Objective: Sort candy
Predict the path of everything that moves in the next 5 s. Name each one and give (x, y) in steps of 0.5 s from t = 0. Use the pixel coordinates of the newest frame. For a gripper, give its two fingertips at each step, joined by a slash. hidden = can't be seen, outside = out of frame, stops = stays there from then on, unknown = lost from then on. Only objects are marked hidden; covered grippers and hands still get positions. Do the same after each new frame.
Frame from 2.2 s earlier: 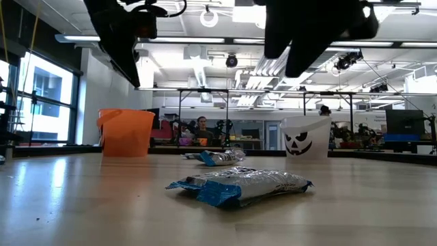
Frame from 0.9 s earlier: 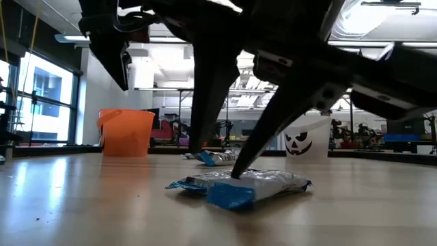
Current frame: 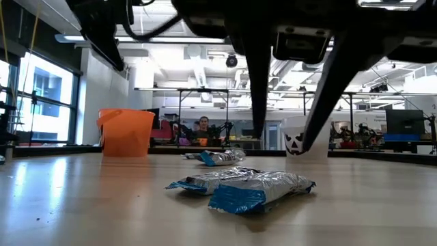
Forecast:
silver and blue candy bar: (260, 191) (253, 184) (261, 187) hidden hidden hidden hidden hidden hidden hidden hidden
robot's left gripper: (122, 70)/(121, 66) (120, 70)/(119, 66) (121, 70)/(120, 66) (124, 69)/(123, 65) (123, 69)/(124, 64) (127, 68)/(129, 62) stops
robot's right gripper: (266, 130)/(306, 139) (260, 195)/(305, 206) (287, 211)/(292, 212) (259, 51)/(261, 52) outside outside outside outside outside stops

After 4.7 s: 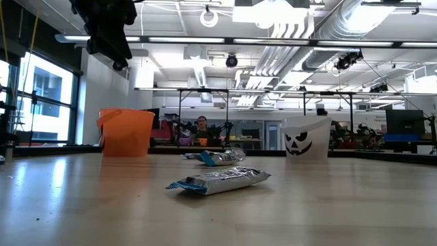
silver and blue candy bar: (219, 180) (219, 180) (219, 180) (219, 180) (219, 180) (219, 180) (219, 180) (216, 178) (210, 174) (212, 174) (223, 83)
robot's left gripper: (127, 65)/(130, 59) (127, 65)/(130, 59) (123, 67)/(124, 61) (117, 70)/(115, 65) (112, 74)/(110, 71) (113, 77)/(111, 75) (114, 71)/(112, 68) (113, 69)/(112, 66) (113, 69)/(112, 66) (113, 69)/(112, 66) (116, 68)/(116, 64)
robot's right gripper: outside outside outside (237, 18)/(265, 40) (214, 54)/(238, 68) (198, 134)/(229, 151) (237, 158)/(270, 169) (219, 178)/(250, 190) (230, 201)/(251, 209) (247, 200)/(248, 200) (253, 88)/(253, 88)

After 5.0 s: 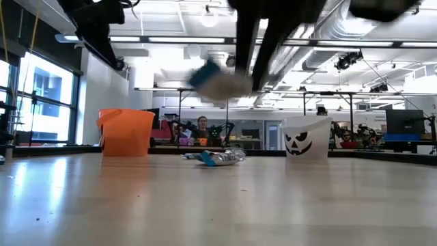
robot's left gripper: (116, 68)/(116, 64) (117, 67)/(118, 63) (117, 67)/(120, 62) (117, 66)/(122, 60) (118, 64)/(123, 57) (119, 62)/(123, 55) (119, 62)/(123, 55) (119, 63)/(123, 57) (119, 65)/(122, 59) (118, 67)/(121, 63) (116, 69)/(120, 66)
robot's right gripper: (253, 88)/(253, 88) outside outside outside outside outside outside outside (278, 37)/(294, 43) (245, 80)/(261, 86) (241, 111)/(256, 118)

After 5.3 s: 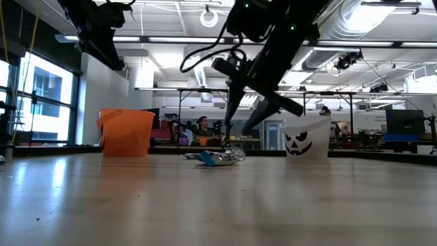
silver and blue candy bar: (219, 159) (219, 159) (219, 159) (215, 158) (213, 157) (211, 122) (210, 96) hidden hidden hidden hidden
robot's right gripper: (227, 121)/(242, 130) (221, 127)/(236, 136) (216, 149)/(233, 158) (220, 165)/(237, 172) (231, 172)/(232, 172) (221, 149)/(221, 149) (218, 54)/(218, 54) outside outside outside outside

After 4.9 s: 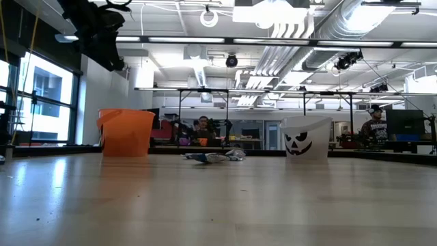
silver and blue candy bar: (208, 158) (208, 158) (208, 158) (208, 158) (208, 158) (208, 158) (208, 158) (208, 158) (208, 158) (194, 157) (166, 138)
robot's right gripper: outside outside (349, 18)/(365, 34) (244, 65)/(254, 72) (210, 113)/(221, 124) (213, 142)/(224, 152) (215, 144)/(225, 153) (214, 147)/(225, 156) (216, 149)/(227, 158) (204, 157)/(208, 161) (173, 160)/(173, 160)

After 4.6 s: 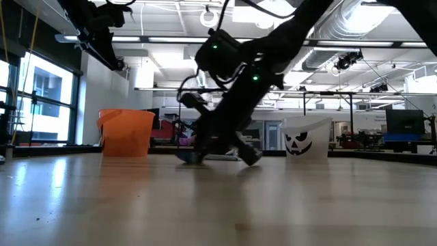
silver and blue candy bar: (190, 157) (159, 133) hidden hidden hidden hidden hidden hidden hidden hidden hidden
robot's right gripper: (197, 165)/(199, 168) (166, 153)/(167, 153) (166, 82)/(166, 82) (271, 9)/(271, 9) outside outside outside outside/(385, 3) (295, 51)/(306, 53) (231, 79)/(239, 83) (234, 88)/(236, 92)

